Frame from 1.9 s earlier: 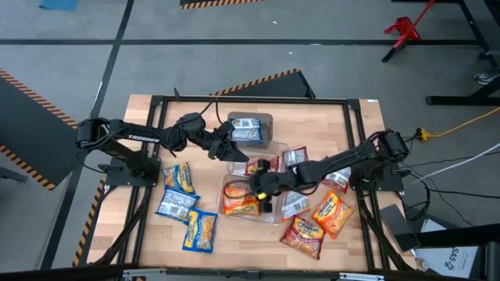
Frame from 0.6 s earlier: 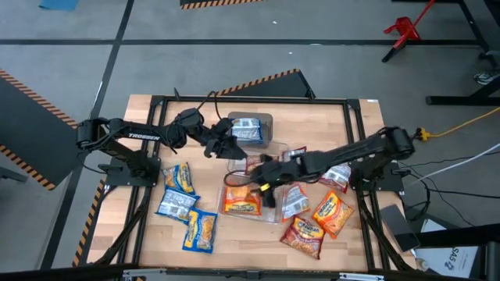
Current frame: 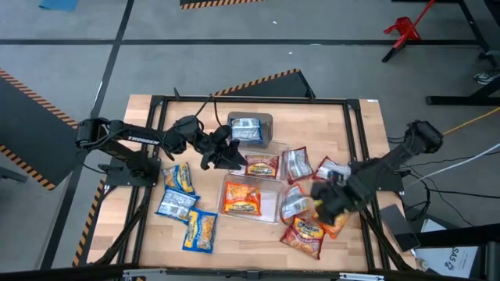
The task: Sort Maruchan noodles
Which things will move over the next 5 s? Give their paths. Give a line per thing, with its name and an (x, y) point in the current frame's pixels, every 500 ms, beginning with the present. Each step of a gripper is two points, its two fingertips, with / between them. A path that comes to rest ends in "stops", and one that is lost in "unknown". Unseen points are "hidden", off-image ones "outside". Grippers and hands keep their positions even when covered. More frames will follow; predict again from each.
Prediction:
orange noodle packet: (333, 213) (333, 213) (335, 211) (337, 209) (328, 205) (311, 199) (292, 169) (286, 156) (284, 150) stops
robot's left gripper: (247, 164)/(241, 168) (250, 161)/(244, 166) (250, 160)/(245, 166) (251, 159)/(246, 164) (254, 150)/(250, 156) (255, 146)/(252, 152) (255, 155)/(252, 163) (255, 154)/(251, 160) (257, 147)/(255, 151) (257, 142)/(256, 140) (256, 142)/(257, 146)
robot's right gripper: (318, 205)/(321, 195) (335, 234)/(334, 221) (334, 236)/(333, 215) (333, 223)/(335, 214) (333, 209)/(333, 208) (314, 195)/(314, 194) (298, 171)/(298, 171) (290, 153)/(290, 152) (289, 151)/(289, 151) stops

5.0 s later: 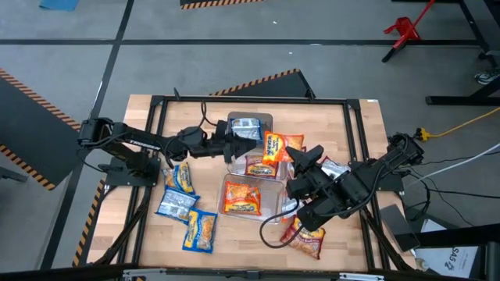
orange noodle packet: (283, 148) (280, 155) (276, 160) (270, 163) (267, 165) (267, 166) (266, 171) (263, 186) (263, 193) (264, 197) (264, 201)
robot's left gripper: (256, 142)/(257, 146) (261, 147)/(261, 161) (263, 154)/(261, 172) (266, 155)/(263, 173) (267, 153)/(265, 169) (267, 157)/(266, 166) (266, 160)/(265, 167) (262, 177)/(259, 182) (263, 182)/(259, 186) (268, 188)/(263, 189) (267, 197)/(262, 199)
robot's right gripper: (287, 149)/(287, 149) (284, 157)/(284, 156) (283, 159)/(283, 159) (276, 162)/(276, 161) (273, 166)/(273, 165) (272, 173)/(272, 170) (280, 183)/(280, 172) (301, 186)/(301, 173) (304, 184)/(305, 172) stops

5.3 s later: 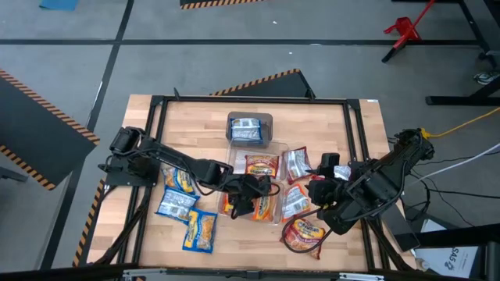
blue noodle packet with white label: (177, 205) (177, 205) (177, 205) (177, 205) (177, 205) (177, 205) (177, 205) (182, 209) (194, 212) stops
blue and yellow noodle packet: (200, 230) (200, 230) (200, 230) (200, 230) (200, 230) (200, 230) (200, 230) (204, 232) (212, 236) (214, 237) (216, 238)
robot's left gripper: (268, 195)/(263, 197) (270, 195)/(265, 197) (271, 196)/(266, 198) (278, 183)/(272, 188) (235, 164)/(234, 175) (194, 180)/(197, 190) (161, 192)/(169, 197) (159, 198)/(167, 203) (178, 205)/(185, 209) (181, 208)/(187, 210) (188, 209)/(189, 209)

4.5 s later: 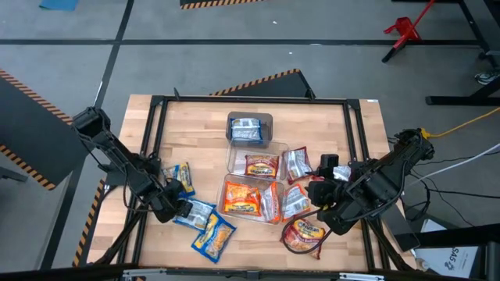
blue noodle packet with white label: (195, 214) (197, 214) (200, 214) (200, 187) (199, 152) (205, 122) (220, 112) (234, 114) (248, 116) (250, 120) (252, 123)
robot's left gripper: (181, 208)/(187, 210) (188, 209)/(189, 209) (193, 213)/(193, 213) (195, 193)/(195, 193) (197, 149)/(197, 149) (203, 120)/(203, 120) (224, 102)/(224, 102) (245, 105)/(245, 105) (251, 112)/(251, 112) (252, 116)/(252, 116) (250, 122)/(250, 122)

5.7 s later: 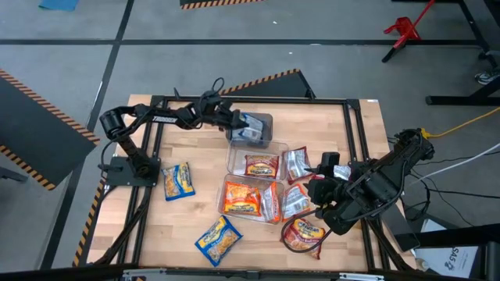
blue noodle packet with white label: (250, 127) (252, 128) (254, 128) (255, 128) (255, 129) (256, 128) (256, 127) (257, 127) (261, 127) (264, 127) (266, 128)
robot's left gripper: (249, 126)/(249, 126) (244, 122)/(245, 122) (231, 116)/(232, 116) (235, 122)/(235, 122) (246, 127)/(246, 127) (264, 123)/(264, 123) (272, 121)/(272, 121) (238, 118)/(238, 118) (258, 135)/(258, 135) (270, 132)/(270, 132) (275, 130)/(275, 130)

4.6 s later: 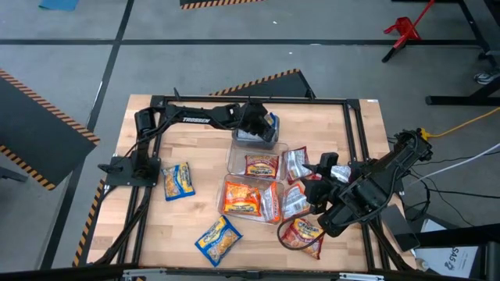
robot's left gripper: (271, 131)/(271, 131) (275, 130)/(275, 130) (239, 125)/(239, 125) (200, 106)/(201, 107) (190, 105)/(192, 107) (191, 114)/(193, 115) (192, 114)/(193, 115) (195, 109)/(197, 111) (226, 108)/(226, 109) (242, 116)/(242, 116) (244, 121)/(244, 121)
robot's right gripper: (301, 178)/(303, 166) (301, 178)/(303, 166) (300, 178)/(303, 166) (253, 145)/(255, 133) (252, 146)/(247, 137) (259, 136)/(254, 127) (263, 131)/(260, 125) (267, 128)/(267, 127) stops

